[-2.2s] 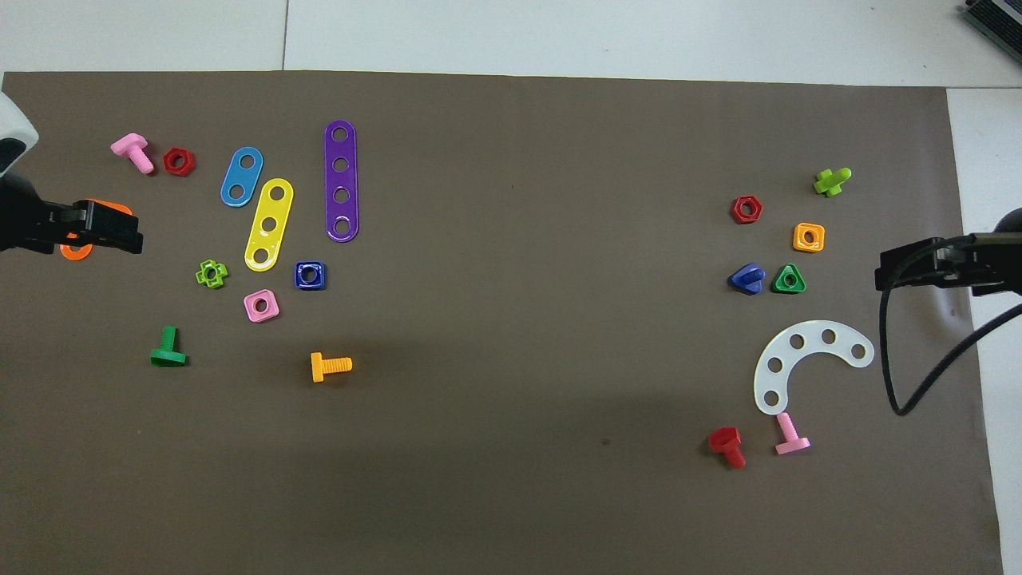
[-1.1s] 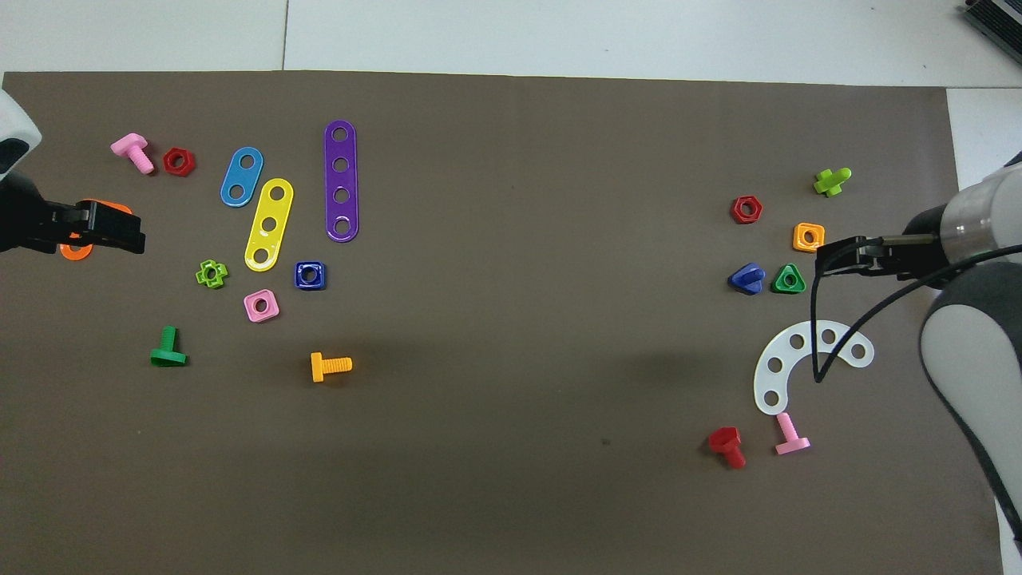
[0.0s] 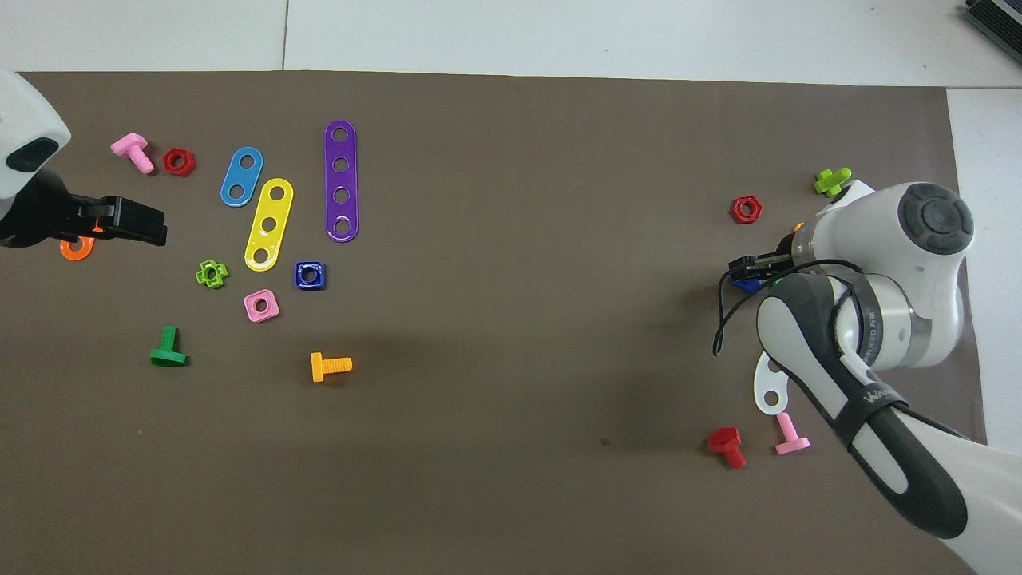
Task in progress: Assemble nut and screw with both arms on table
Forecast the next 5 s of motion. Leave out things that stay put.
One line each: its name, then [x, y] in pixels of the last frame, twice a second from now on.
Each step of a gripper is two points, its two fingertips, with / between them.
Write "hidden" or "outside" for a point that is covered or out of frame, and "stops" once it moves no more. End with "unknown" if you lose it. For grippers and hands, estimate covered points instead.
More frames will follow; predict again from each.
blue triangular-head screw: [746, 280] [746, 280] [746, 280] [746, 280] [746, 280] [746, 280] [746, 271] [684, 259] [610, 256] hidden hidden
robot's left gripper: [156, 233]/[72, 231] [171, 251]/[87, 246] [180, 260]/[98, 255] [178, 259]/[95, 254] [177, 260]/[95, 255] [177, 255]/[95, 251] [176, 251]/[94, 246] [179, 251]/[98, 246] [186, 250]/[105, 246] [227, 235]/[154, 233] [280, 231]/[218, 234]
robot's right gripper: [785, 269]/[738, 274] [776, 274]/[740, 278] [770, 278]/[742, 281] [766, 275]/[743, 277] [765, 276]/[743, 278] [763, 277]/[744, 279] [759, 277]/[748, 278] [720, 239]/[707, 238] [561, 261]/[548, 260] [490, 292]/[478, 290] [507, 288]/[469, 281]

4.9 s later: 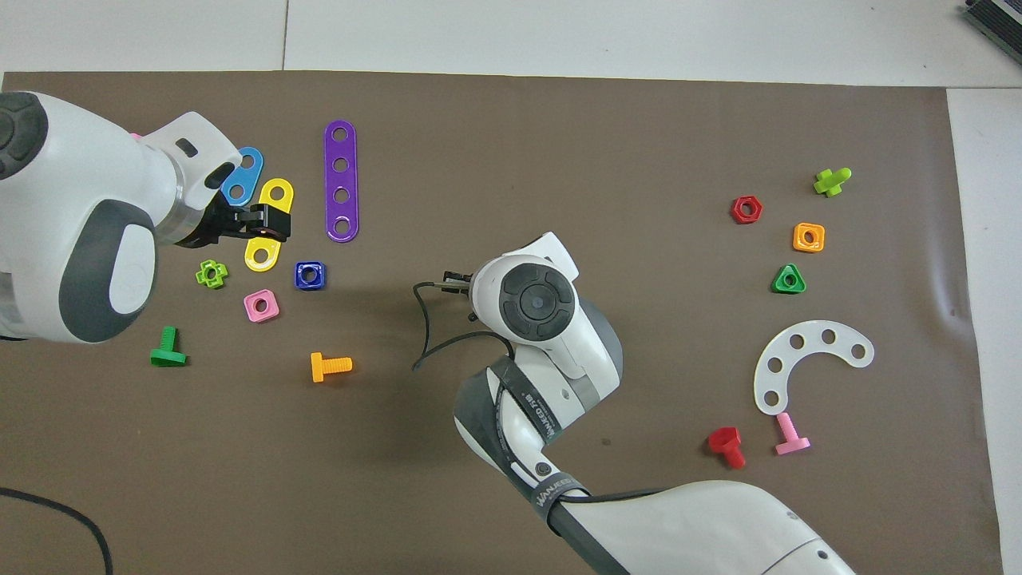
blue square nut: [310, 276] [310, 276] [310, 276] [310, 276] [311, 278] [311, 278] [339, 265] [413, 271] [451, 276] [477, 279] [483, 283]
robot's left gripper: [278, 231]/[215, 233] [306, 240]/[253, 243] [327, 253]/[283, 255] [329, 270]/[290, 272] [329, 275]/[296, 276] [325, 275]/[297, 276] [353, 261]/[323, 261] [431, 270]/[400, 272] [471, 268]/[440, 272] [489, 274]/[459, 278] [495, 279]/[466, 283]
robot's right gripper: [503, 289]/[470, 284] [615, 238]/[555, 215] [831, 227]/[758, 206] [1018, 290]/[926, 271] outside/[941, 282] outside/[941, 284] outside/[940, 290] outside/[936, 290] outside/[933, 289] [1001, 295]/[910, 280] [991, 295]/[900, 280]

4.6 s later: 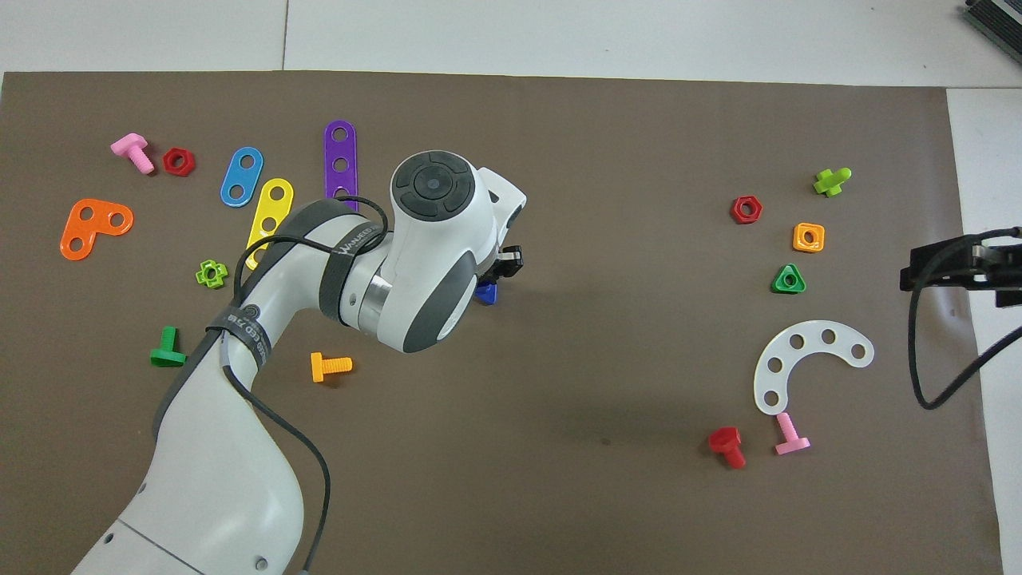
robot's left gripper: [490, 275]/[460, 279] [496, 279]/[466, 284] [499, 285]/[470, 289] [498, 285]/[470, 289] [500, 284]/[468, 289] [505, 275]/[451, 283] [425, 213]/[364, 223] [262, 198]/[189, 206] [174, 217]/[89, 222] [158, 221]/[72, 226] [146, 242]/[60, 243]

